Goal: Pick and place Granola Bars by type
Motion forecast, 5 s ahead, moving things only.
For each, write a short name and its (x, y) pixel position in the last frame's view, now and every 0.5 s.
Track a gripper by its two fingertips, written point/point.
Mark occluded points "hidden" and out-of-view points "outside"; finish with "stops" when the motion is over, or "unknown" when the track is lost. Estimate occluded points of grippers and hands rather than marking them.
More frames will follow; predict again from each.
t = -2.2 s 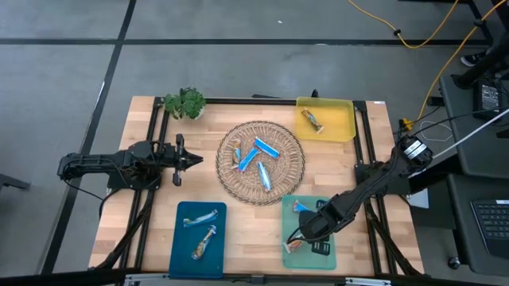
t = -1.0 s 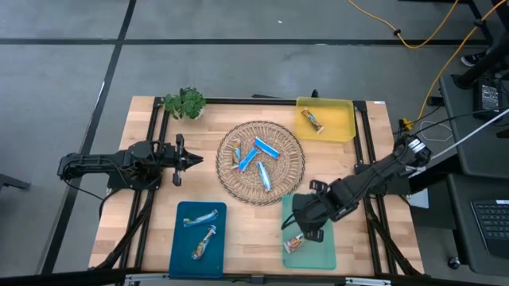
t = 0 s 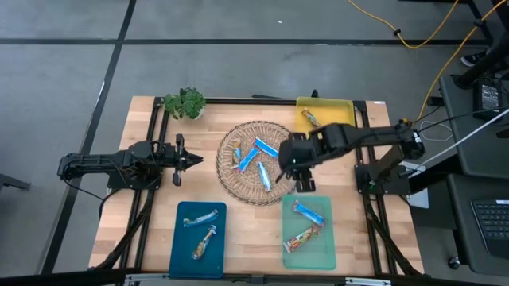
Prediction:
robot's right gripper: (290, 175)/(289, 164) (288, 155)/(287, 145) (282, 129)/(284, 120) (275, 132)/(277, 124) (272, 139)/(274, 132) (266, 144)/(269, 136) (264, 151)/(270, 138) (266, 155)/(271, 143) (267, 153)/(270, 146) (271, 152)/(273, 148) (273, 147)/(274, 144)

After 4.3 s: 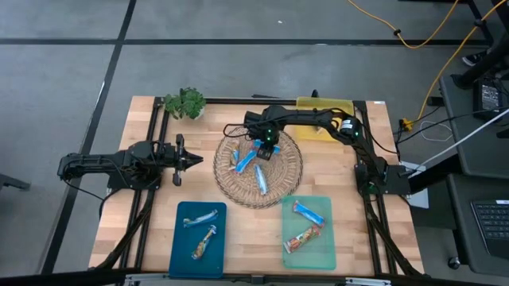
blue granola bar: (266, 146) (271, 142) (275, 138) (281, 137) (290, 144) (299, 156) (305, 173) (314, 193) (322, 207) (323, 217) (318, 227)
robot's right gripper: (268, 152)/(270, 147) (272, 150)/(274, 147) (274, 142)/(275, 140) (282, 139)/(282, 136) (293, 149)/(294, 146) (301, 159)/(301, 156) (311, 179)/(311, 176) (319, 199)/(320, 196) (329, 214)/(329, 210) (332, 224)/(333, 221) (324, 230)/(325, 227)

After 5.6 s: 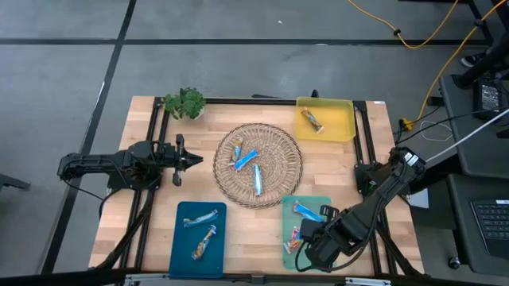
blue granola bar: (310, 238) (309, 247) (313, 246) (314, 249) (314, 250) stops
robot's right gripper: (317, 243)/(317, 239) (314, 258)/(314, 255) (316, 255)/(316, 252) (317, 255)/(318, 252) (317, 255)/(317, 253) (317, 260)/(319, 251) (324, 259)/(326, 247) (317, 231)/(316, 219) (295, 205)/(291, 193) (272, 177)/(268, 165) (265, 175)/(253, 161)

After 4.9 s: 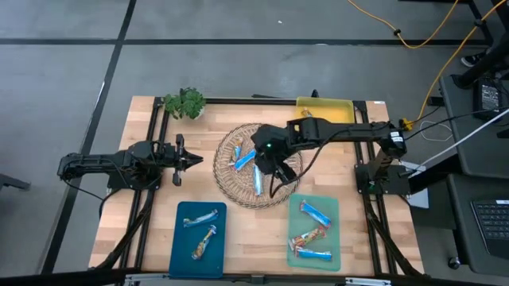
silver and light blue granola bar: (258, 180) (258, 180) (258, 180) (258, 180) (258, 178) (258, 175) (255, 169) (255, 155) (268, 130) (286, 102) (305, 84)
robot's right gripper: (265, 174)/(256, 160) (259, 174)/(247, 163) (263, 180)/(254, 170) (260, 181)/(252, 173) (262, 181)/(259, 178) (261, 176)/(259, 174) (256, 172)/(255, 169) (256, 158)/(256, 155) (272, 135)/(272, 132) (288, 106)/(289, 103) (306, 87)/(307, 84)

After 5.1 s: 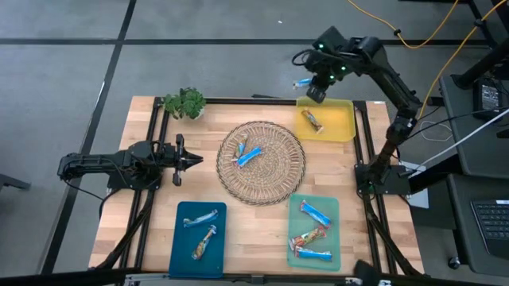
silver and light blue granola bar: (309, 81) (332, 98) (332, 110) (331, 112) (329, 115) (327, 116) (327, 115) (326, 114) hidden hidden hidden
robot's right gripper: (311, 86)/(312, 83) (333, 102)/(335, 100) (328, 116)/(330, 115) (330, 115)/(333, 114) (328, 118)/(330, 117) (325, 118)/(328, 117) (324, 117)/(331, 113) (319, 117)/(325, 110) (306, 123)/(310, 114) (289, 136)/(291, 126) (272, 155)/(271, 143)

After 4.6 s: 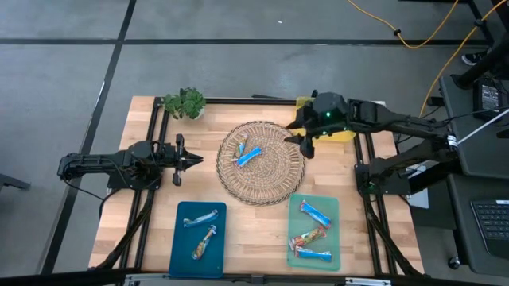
blue granola bar: (249, 156) (249, 156) (249, 156) (249, 156) (249, 156) (249, 156) (249, 154) (252, 148) (260, 142) (273, 142) (287, 144)
robot's right gripper: (285, 139)/(287, 129) (269, 156)/(268, 144) (258, 159)/(255, 142) (253, 164)/(250, 146) (249, 163)/(247, 147) (250, 164)/(248, 149) (250, 159)/(250, 151) (255, 153)/(255, 151) (260, 145)/(260, 142) (271, 140)/(271, 137) (285, 138)/(286, 135)

